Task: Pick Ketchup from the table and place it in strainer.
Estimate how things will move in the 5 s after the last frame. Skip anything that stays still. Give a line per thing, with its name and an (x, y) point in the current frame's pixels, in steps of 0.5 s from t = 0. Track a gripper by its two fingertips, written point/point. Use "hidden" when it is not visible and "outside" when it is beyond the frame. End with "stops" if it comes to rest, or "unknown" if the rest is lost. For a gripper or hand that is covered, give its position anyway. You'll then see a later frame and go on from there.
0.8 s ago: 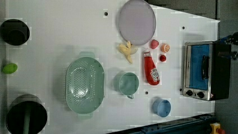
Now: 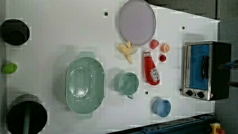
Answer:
red ketchup bottle: (151, 69) (151, 69) (151, 69) (151, 69) (151, 69) (152, 68) (163, 68) (187, 71) (161, 74) (133, 78) (105, 82)
robot gripper: (219, 67)/(228, 83) (196, 67)/(206, 76) (174, 67)/(184, 70) (158, 70)/(169, 70) (147, 75)/(161, 74) (146, 74)/(159, 74) (157, 74)/(170, 74) (180, 79)/(195, 78) (153, 83)/(169, 83) (125, 86)/(141, 87) (96, 90)/(113, 91)

